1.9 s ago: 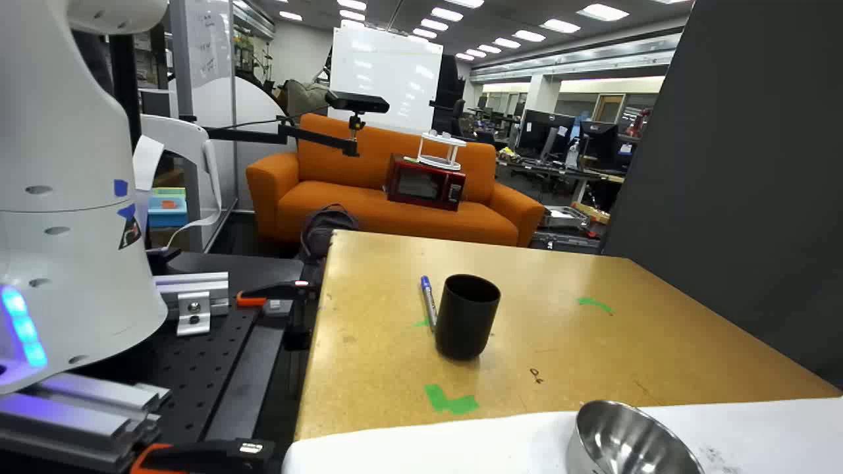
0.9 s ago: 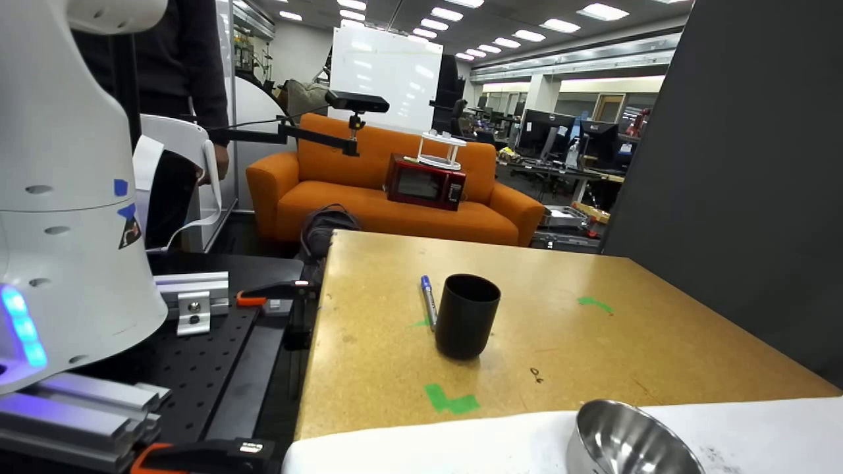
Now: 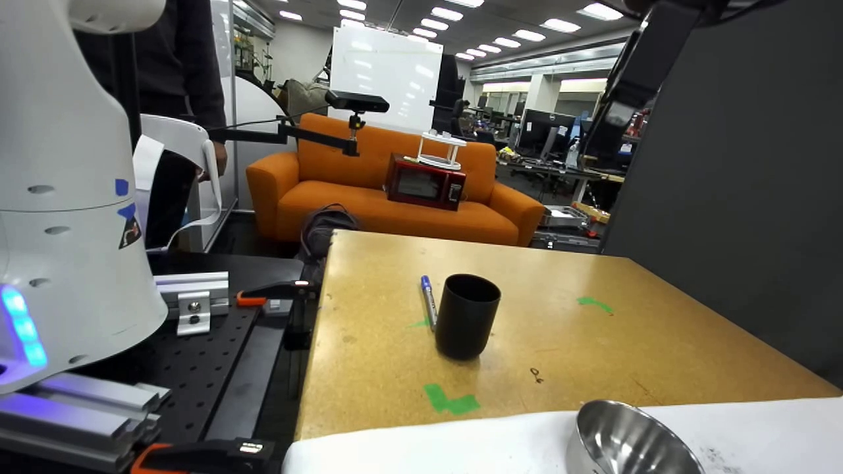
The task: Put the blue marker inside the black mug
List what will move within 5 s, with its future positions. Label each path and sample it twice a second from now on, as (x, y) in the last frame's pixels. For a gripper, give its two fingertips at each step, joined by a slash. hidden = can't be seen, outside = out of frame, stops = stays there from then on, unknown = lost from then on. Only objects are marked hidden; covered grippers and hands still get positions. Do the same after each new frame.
gripper: (606, 153)/(596, 145) (512, 215)/(546, 200) (512, 216)/(546, 202) (490, 228)/(531, 217) (431, 231)/(470, 222) (433, 243)/(471, 232) (423, 277)/(458, 268) (439, 281)/(475, 273) stops

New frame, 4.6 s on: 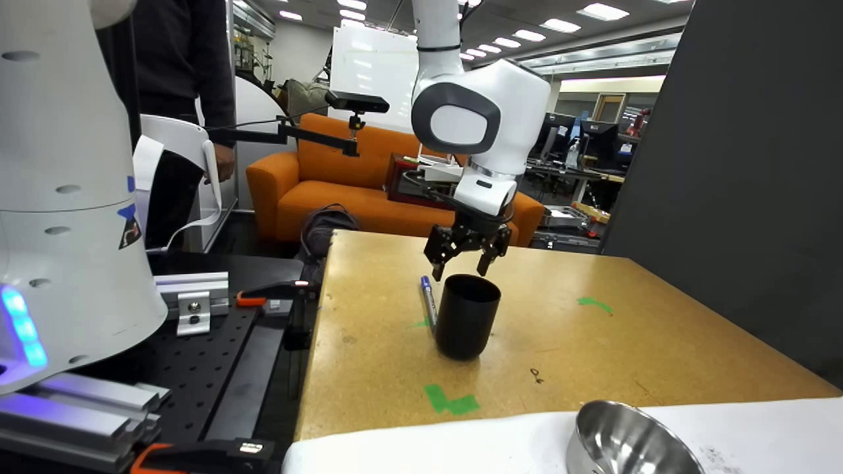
blue marker: (429, 303) (429, 303) (429, 303) (429, 303) (429, 303) (431, 303) (439, 300) (461, 276) (489, 245) (509, 236) (497, 243)
gripper: (439, 279)/(479, 273) (434, 275)/(477, 272) (422, 273)/(464, 271) (413, 288)/(455, 287) (416, 294)/(453, 292) (422, 292)/(437, 291) (430, 289)/(438, 288) (450, 266)/(458, 265) (476, 227)/(484, 226) (504, 220)/(513, 220) (502, 213)/(513, 213)

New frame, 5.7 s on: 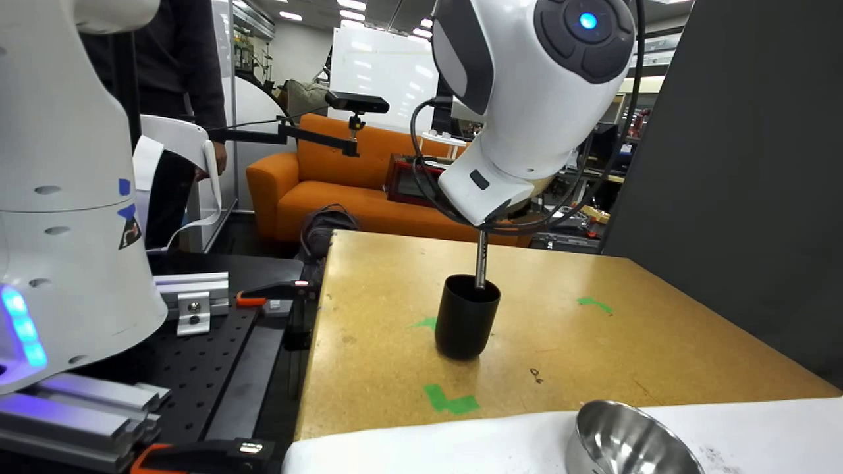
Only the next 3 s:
blue marker: (482, 253) (474, 272) stops
gripper: (476, 224)/(487, 225) (466, 235)/(477, 236) (468, 250)/(479, 252) (465, 248)/(501, 252) (463, 241)/(514, 247) (453, 223)/(501, 231) (460, 219)/(508, 227)

